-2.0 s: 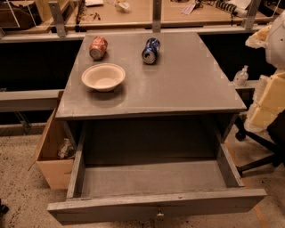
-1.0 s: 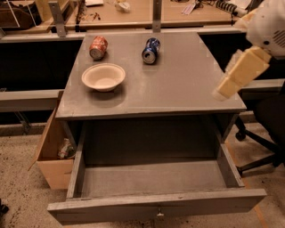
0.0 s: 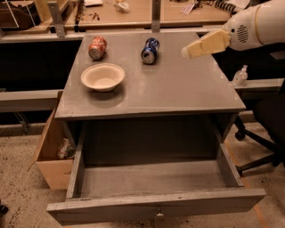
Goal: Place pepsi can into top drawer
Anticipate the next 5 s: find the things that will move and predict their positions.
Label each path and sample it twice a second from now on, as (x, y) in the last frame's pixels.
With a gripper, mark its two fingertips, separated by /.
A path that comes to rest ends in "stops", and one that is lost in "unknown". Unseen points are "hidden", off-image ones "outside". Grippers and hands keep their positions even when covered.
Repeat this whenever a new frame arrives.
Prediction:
robot gripper with yellow fingers: (184, 53)/(226, 28) (175, 49)/(217, 29) (167, 46)/(208, 30) (155, 43)/(196, 31) (143, 44)/(186, 34) (136, 47)/(181, 37) (132, 50)/(179, 41) (129, 53)/(175, 46) (131, 53)/(170, 48) (138, 52)/(162, 49) (140, 52)/(159, 49)

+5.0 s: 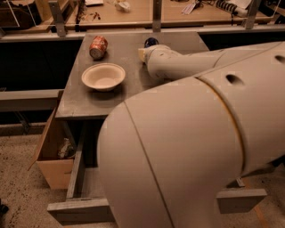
blue pepsi can: (151, 50) (157, 47) (163, 45) (166, 46) (162, 54) (160, 63) (159, 71) (160, 79) (160, 96) (159, 116) (158, 136)
robot gripper with yellow fingers: (140, 52)/(159, 49) (147, 49)/(164, 45) (154, 46)/(168, 41) (159, 47)/(170, 41) (157, 55)/(167, 49) (157, 63)/(164, 56) (156, 70)/(163, 64) (161, 78)/(166, 72) (162, 93)/(166, 88) (162, 112)/(166, 108) (161, 130)/(166, 128)

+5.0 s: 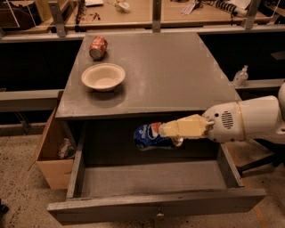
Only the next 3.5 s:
blue pepsi can: (158, 136) (159, 154) (159, 171) (161, 168) (154, 167) (142, 165) (129, 161) (130, 160)
robot gripper with yellow fingers: (161, 130)/(166, 128) (158, 147)/(164, 143) (154, 163)/(163, 159) (154, 160)/(165, 156) (148, 156)/(172, 150) (143, 149)/(181, 142) (149, 139)/(186, 133) (157, 130)/(193, 127)

